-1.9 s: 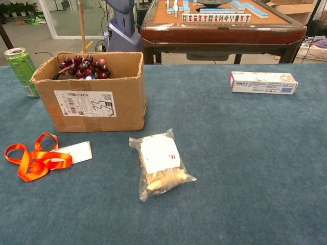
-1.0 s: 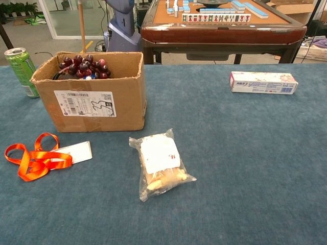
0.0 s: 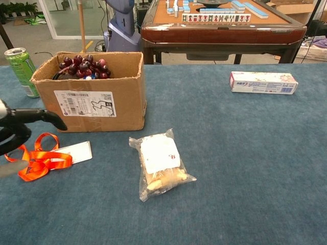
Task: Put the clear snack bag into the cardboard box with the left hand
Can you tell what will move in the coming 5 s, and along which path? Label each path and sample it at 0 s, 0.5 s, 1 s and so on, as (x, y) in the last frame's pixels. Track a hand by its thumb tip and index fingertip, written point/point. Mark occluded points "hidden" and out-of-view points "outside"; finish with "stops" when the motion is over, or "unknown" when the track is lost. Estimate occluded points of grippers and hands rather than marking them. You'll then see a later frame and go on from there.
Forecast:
clear snack bag: (161, 163) (161, 163) (161, 163) (161, 163) (161, 163) (161, 163) (161, 163) (155, 161) (127, 158) (111, 158) (100, 152)
left robot hand: (26, 163)/(65, 128) (70, 171)/(111, 137) (97, 172)/(141, 142) (115, 177)/(160, 151) (124, 175)/(168, 150) (134, 179)/(181, 154) (142, 180)/(186, 157) (141, 175)/(175, 159) (113, 167)/(144, 154) (100, 165)/(127, 151) (86, 157)/(112, 140)

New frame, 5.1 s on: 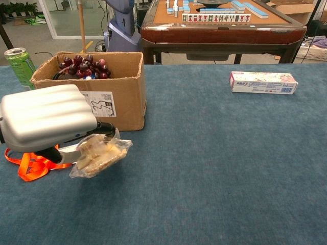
clear snack bag: (99, 151) (86, 128) (68, 104) (57, 81) (82, 56) (106, 37) (102, 45) (114, 64) stops
left robot hand: (83, 155)/(109, 138) (68, 132)/(93, 113) (46, 109)/(74, 88) (32, 85)/(61, 63) (57, 59)/(85, 35) (88, 40)/(110, 15) (88, 47)/(106, 24) (70, 54)/(109, 5) (47, 62)/(85, 13) outside outside

